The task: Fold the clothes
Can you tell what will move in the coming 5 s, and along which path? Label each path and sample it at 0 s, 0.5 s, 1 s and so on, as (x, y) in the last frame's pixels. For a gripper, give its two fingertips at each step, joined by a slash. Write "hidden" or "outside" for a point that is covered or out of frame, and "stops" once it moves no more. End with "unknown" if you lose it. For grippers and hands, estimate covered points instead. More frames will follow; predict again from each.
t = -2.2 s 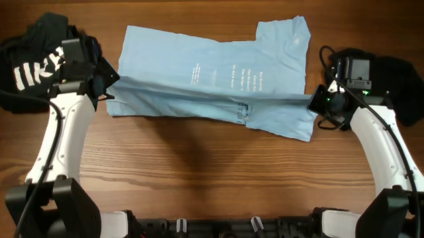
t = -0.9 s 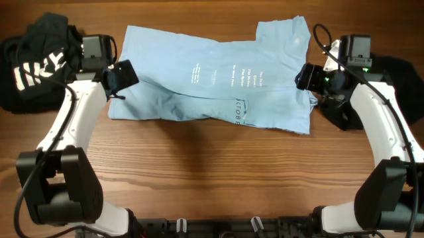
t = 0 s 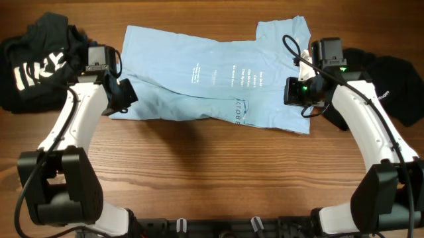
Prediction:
light blue t-shirt: (217, 80) (217, 80) (217, 80) (217, 80) (218, 84) (219, 96) (219, 98) (219, 100) (216, 103) (213, 105) (208, 108)
robot's left gripper: (124, 103)/(124, 103) (136, 106)/(136, 106) (138, 115)/(138, 115) (135, 103)/(135, 103) (137, 110)/(137, 110) (141, 130)/(141, 130) (141, 131)/(142, 130) (139, 132)/(145, 126) (129, 136)/(142, 124) (123, 137)/(136, 124) (113, 149)/(137, 129)
robot's right gripper: (285, 98)/(286, 98) (277, 101)/(277, 101) (273, 107)/(273, 107) (269, 111)/(270, 111) (271, 122)/(271, 123) (273, 136)/(273, 136) (272, 145)/(272, 145) (271, 147)/(271, 147) (272, 146)/(272, 147) (273, 145)/(273, 145) (282, 132)/(282, 132)

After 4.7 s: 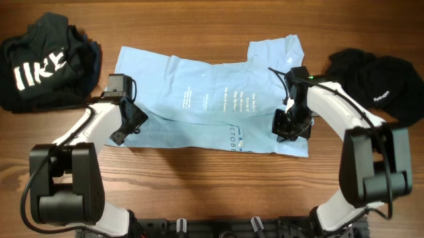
robot's left gripper: (121, 139)/(137, 124) (111, 158)/(137, 140) (108, 146)/(137, 131) (114, 134)/(144, 120) (108, 85)/(137, 72) (107, 74)/(133, 62) (104, 70)/(128, 60) (108, 75)/(130, 66) (109, 75)/(131, 71) (120, 72)/(120, 72) (120, 73)/(120, 73)
robot's right gripper: (279, 140)/(279, 140) (282, 131)/(283, 131) (282, 128)/(282, 128) (278, 108)/(283, 108) (272, 44)/(283, 43) (282, 35)/(294, 34) (284, 31)/(295, 31) (283, 31)/(294, 31) (283, 32)/(294, 32) (284, 32)/(293, 32) (275, 44)/(285, 44)

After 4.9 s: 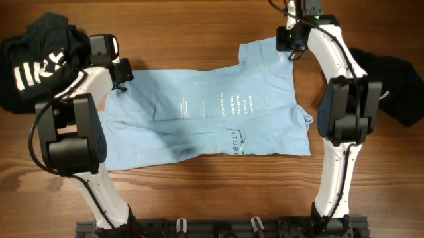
light blue t-shirt: (205, 111) (205, 111) (205, 111) (205, 111) (205, 115) (204, 123) (204, 127) stops
robot's left gripper: (120, 73)/(120, 73) (120, 73)/(120, 73) (120, 73)/(120, 73) (119, 74)/(119, 74) (116, 81)/(116, 81) (113, 95)/(113, 95) (109, 102)/(109, 102) (110, 114)/(110, 114) (103, 123)/(116, 118) (100, 119)/(115, 113) (108, 117)/(119, 112)
robot's right gripper: (277, 43)/(286, 44) (272, 43)/(282, 43) (277, 41)/(278, 41) (276, 47)/(276, 47) (285, 50)/(285, 50) (295, 72)/(295, 72) (304, 85)/(304, 85) (307, 97)/(307, 97) (299, 94)/(316, 96) (288, 87)/(302, 89) (284, 89)/(290, 89)

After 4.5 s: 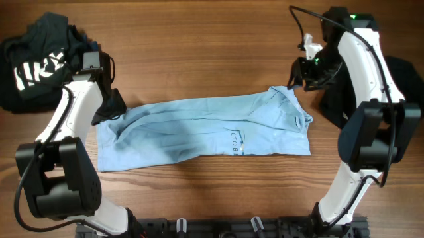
light blue t-shirt: (204, 130) (204, 130) (204, 130) (204, 130) (204, 129) (205, 127) (214, 122) (223, 116) stops
robot's left gripper: (100, 119)/(115, 113) (108, 117)/(119, 112) (108, 113)/(120, 108) (108, 110)/(120, 106) (108, 110)/(120, 105) (109, 110)/(120, 105) (109, 110)/(120, 105) (109, 109)/(120, 104) (122, 119)/(136, 113) (119, 128)/(137, 121) (115, 126)/(133, 120)
robot's right gripper: (288, 87)/(302, 89) (284, 89)/(290, 89) (281, 87)/(295, 86) (279, 92)/(291, 89) (286, 88)/(287, 88) (294, 78)/(294, 78) (305, 75)/(305, 75) (300, 60)/(323, 74) (273, 60)/(301, 66) (271, 63)/(298, 66) (271, 64)/(298, 67)

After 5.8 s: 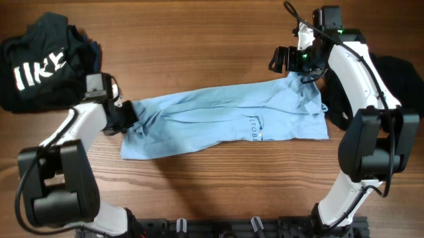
robot's left gripper: (131, 121)/(131, 121) (102, 119)/(102, 119) (142, 87)/(142, 87) (188, 92)/(188, 92) (202, 95)/(213, 96) (168, 69)/(184, 66) (107, 84)/(122, 73) (107, 84)/(122, 73) (104, 88)/(120, 76) stops
robot's right gripper: (271, 67)/(298, 71) (268, 68)/(295, 72) (268, 70)/(295, 74) (268, 71)/(295, 76) (268, 71)/(295, 76) (264, 67)/(291, 71) (205, 86)/(236, 87) (181, 97)/(209, 95) (177, 113)/(198, 106) (193, 112)/(194, 111) (224, 126)/(225, 126)

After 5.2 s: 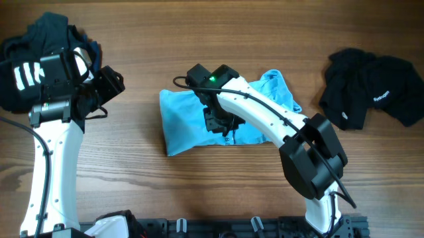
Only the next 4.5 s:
light blue t-shirt: (229, 116) (229, 116) (229, 116) (229, 116) (228, 117) (225, 117) (234, 111) (224, 113) (213, 116) (206, 118)
robot's left gripper: (103, 89)/(120, 77) (107, 93)/(124, 83) (146, 99)/(165, 93) (149, 100)/(167, 94) (149, 100)/(167, 94) (149, 100)/(167, 94) (149, 100)/(167, 94) (150, 93)/(169, 87) (100, 103)/(117, 91) (95, 105)/(112, 92)
robot's right gripper: (222, 131)/(230, 129) (223, 127)/(238, 125) (272, 95)/(293, 99) (291, 93)/(312, 98) (284, 105)/(301, 109) (281, 110)/(282, 110) (290, 92)/(291, 92) (281, 85)/(281, 86) (217, 100)/(218, 100) (189, 111)/(193, 109)

